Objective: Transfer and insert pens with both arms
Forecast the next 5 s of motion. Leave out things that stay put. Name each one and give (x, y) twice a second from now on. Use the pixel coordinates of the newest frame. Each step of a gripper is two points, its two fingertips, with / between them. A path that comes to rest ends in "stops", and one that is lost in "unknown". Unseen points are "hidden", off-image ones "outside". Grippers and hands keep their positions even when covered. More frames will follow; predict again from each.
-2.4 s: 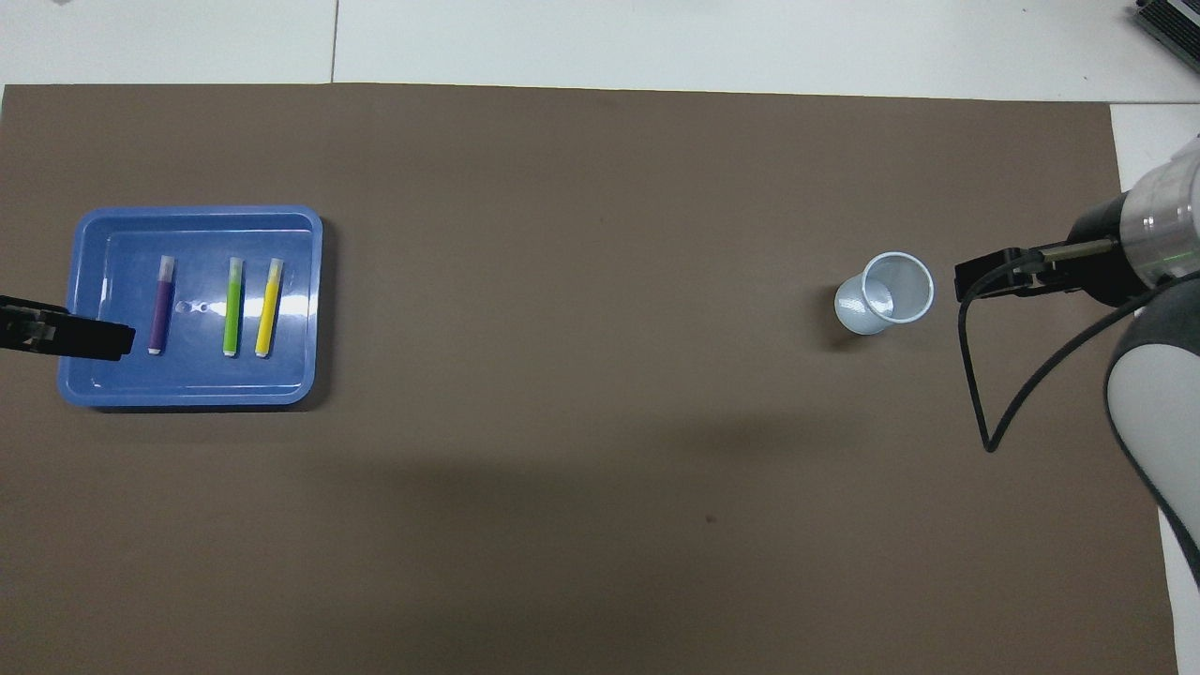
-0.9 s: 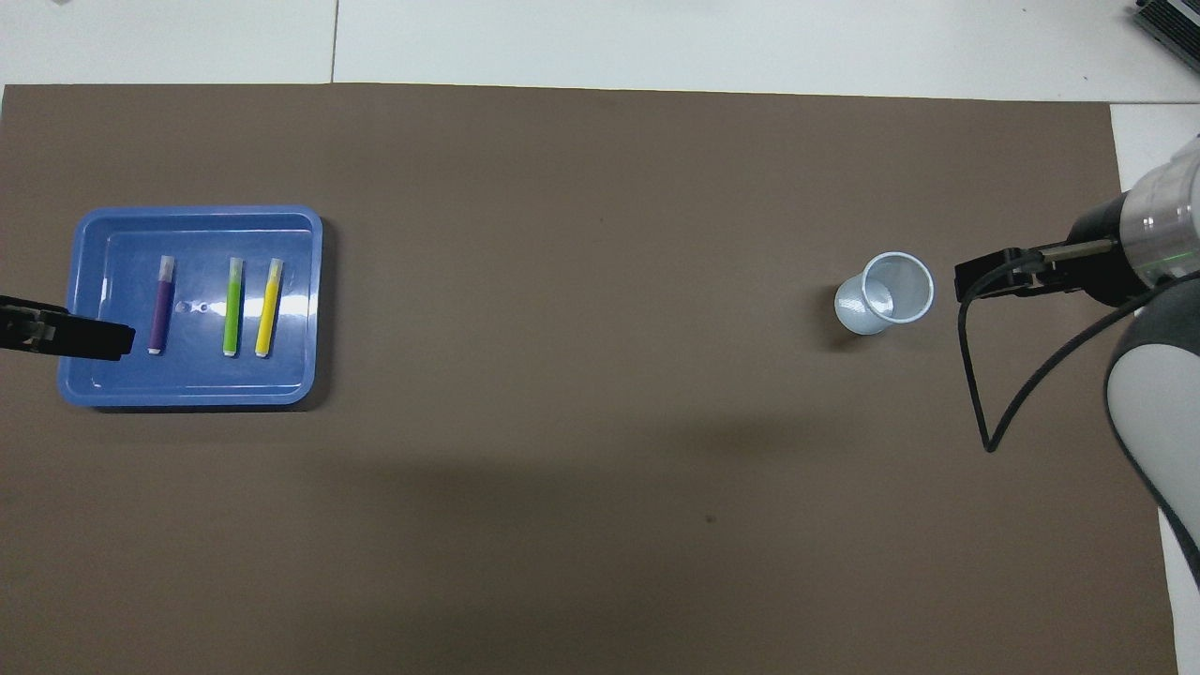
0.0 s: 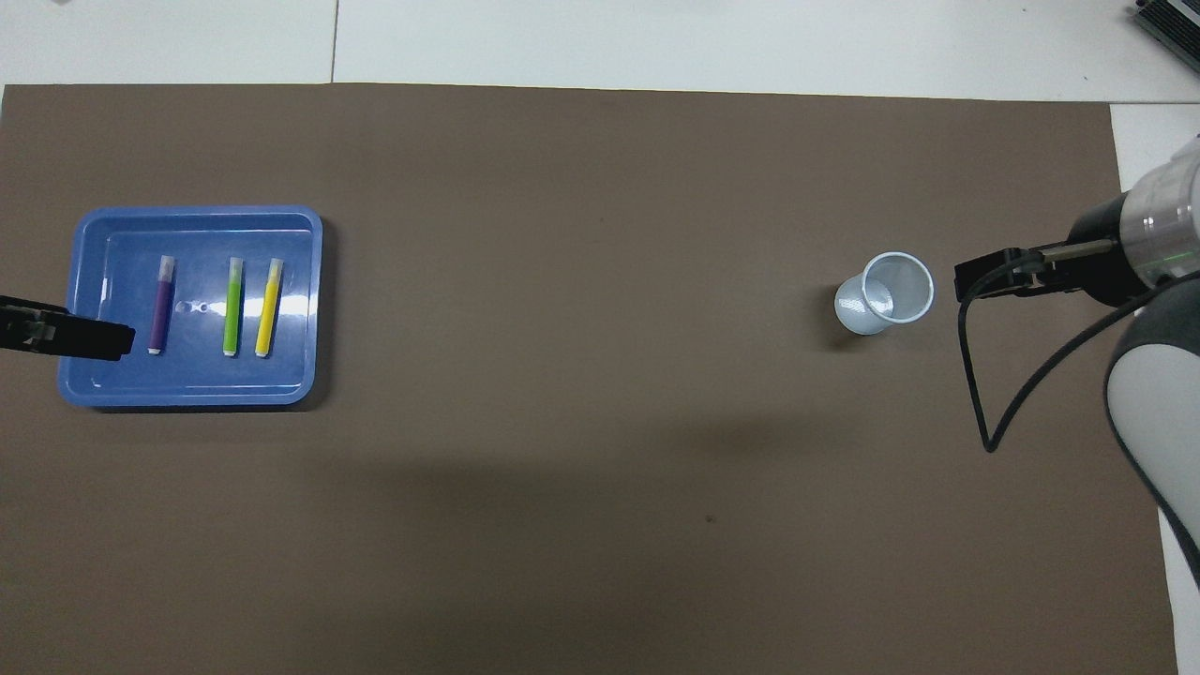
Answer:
robot's left gripper: (120, 339)/(12, 317) (120, 339)/(12, 317) (120, 339)/(12, 317) (120, 339)/(12, 317) (120, 339)/(12, 317) (120, 339)/(12, 317) (120, 339)/(12, 317) (120, 339)/(12, 317) (120, 339)/(12, 317) (120, 339)/(12, 317) (91, 338)/outside
robot's right gripper: (1064, 281)/(964, 290) (1064, 281)/(964, 290) (1064, 281)/(964, 290) (1066, 281)/(966, 289) (1056, 291)/(956, 302) (1028, 307)/(929, 321) (994, 323)/(897, 344) (876, 357)/(787, 359) (767, 381)/(685, 377) (715, 374)/(636, 367) (647, 345)/(576, 324)

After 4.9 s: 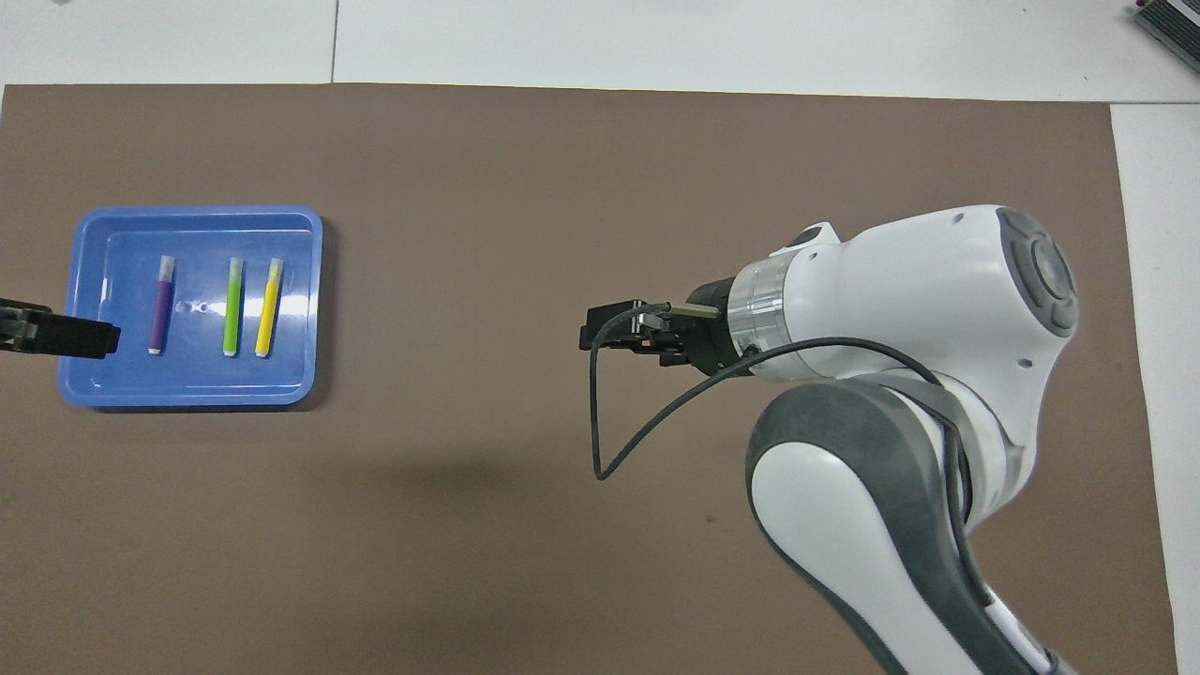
robot's left gripper: (104, 338)/outside (116, 271)/(5, 251) (113, 263)/(3, 241) (157, 283)/(81, 266) (193, 304)/(127, 303) (213, 287)/(155, 288) (209, 285)/(153, 287) (179, 273)/(124, 275) (195, 291)/(149, 292) (188, 295)/(143, 295) (171, 294)/(158, 294)
robot's right gripper: (658, 355)/(585, 339) (585, 314)/(516, 275) (569, 293)/(500, 248) (557, 305)/(486, 265) (558, 306)/(486, 268) (561, 305)/(489, 270) (569, 312)/(494, 282) stops

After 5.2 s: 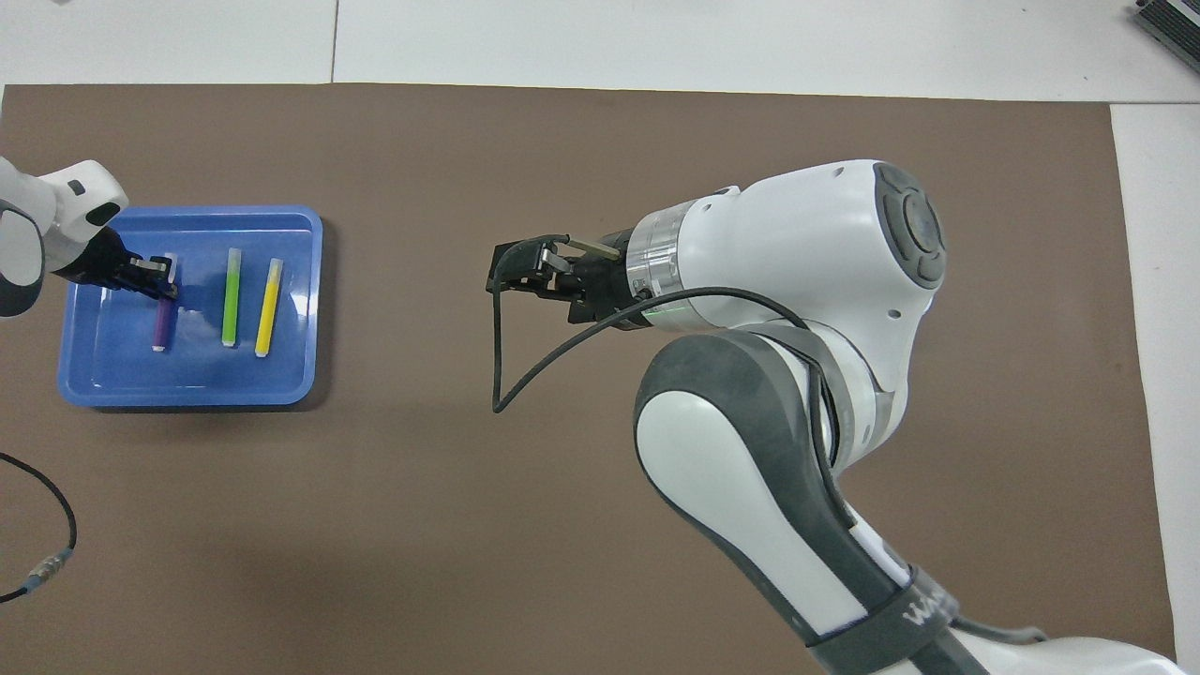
purple pen: (165, 302) (176, 299) (283, 332) (359, 329) (428, 328) (465, 328) (472, 326) (472, 326) (476, 322) (497, 326) (612, 303)
robot's left gripper: (170, 292)/(159, 292) (178, 285)/(167, 286) (280, 311)/(269, 319) (352, 316)/(345, 329) (445, 321)/(439, 335) (456, 320)/(451, 334) (461, 317)/(456, 331) (460, 315)/(455, 329) (469, 305)/(461, 331) (416, 283)/(382, 358) (333, 299)/(284, 353)
robot's right gripper: (569, 312)/(494, 283) (570, 310)/(496, 283) (570, 306)/(495, 279) (549, 310)/(478, 285) (514, 328)/(453, 310) (514, 325)/(464, 312) (508, 325)/(467, 314) (500, 321)/(479, 316) (499, 318)/(482, 315) (508, 324)/(491, 323) (596, 297)/(581, 300)

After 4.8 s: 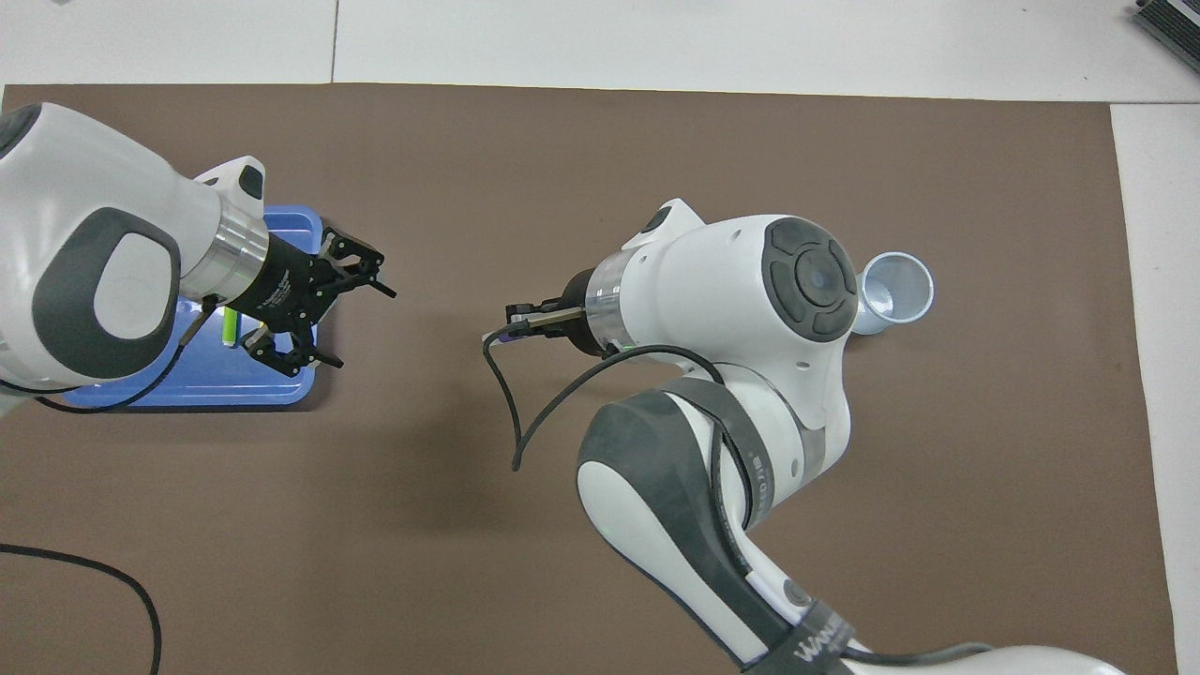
purple pen: (529, 326) (697, 279) (838, 245) (891, 241) (919, 272) (917, 282) (903, 284) (894, 284) (893, 283) hidden hidden
green pen: (231, 298) (231, 298) (231, 298) (231, 298) (231, 298) (231, 298) (229, 298) (223, 294) (219, 288) (275, 307) (377, 318)
robot's left gripper: (388, 293)/(340, 357) (303, 299)/(245, 338) (235, 284)/(163, 292) (214, 264)/(146, 269) (222, 266)/(171, 269) (237, 285)/(191, 288) (243, 289)/(213, 290) (232, 291)/(221, 291) (218, 274)/(206, 275) (274, 298)/(263, 305) (377, 312)/(370, 322)
robot's right gripper: (541, 322)/(524, 323) (692, 272)/(677, 279) (867, 222)/(854, 232) (909, 234)/(896, 244) (931, 250)/(919, 260) (935, 264)/(922, 273) (946, 258)/(909, 284) (959, 248)/(890, 288) (892, 274)/(815, 302) (799, 296)/(722, 309) (680, 302)/(600, 281)

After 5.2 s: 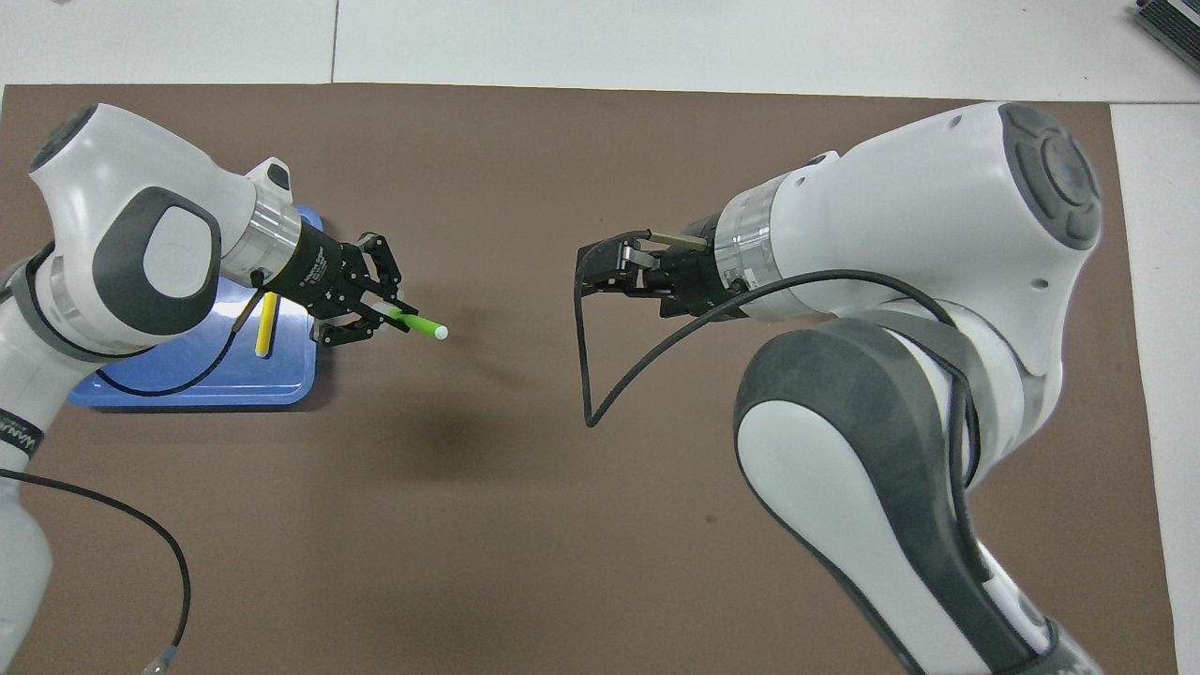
green pen: (409, 319) (482, 317) (531, 318) (569, 313) (581, 313) (583, 310) (583, 308) (583, 308) (583, 308) (587, 309) (626, 309)
robot's left gripper: (408, 312)/(402, 323) (481, 312)/(477, 324) (538, 311)/(536, 325) (566, 302)/(564, 316) (580, 306)/(578, 319) (580, 305)/(579, 319) (579, 302)/(577, 316) (579, 301)/(578, 314) (580, 300)/(579, 314) (579, 296)/(577, 317) (566, 260)/(560, 339)
robot's right gripper: (662, 306)/(584, 286) (614, 315)/(555, 300) (610, 299)/(556, 287) (614, 286)/(563, 279) (613, 285)/(575, 281) (620, 284)/(585, 283) (638, 291)/(599, 294) (633, 298)/(603, 300) (625, 298)/(605, 299) (625, 298)/(606, 300) (633, 298)/(618, 300)

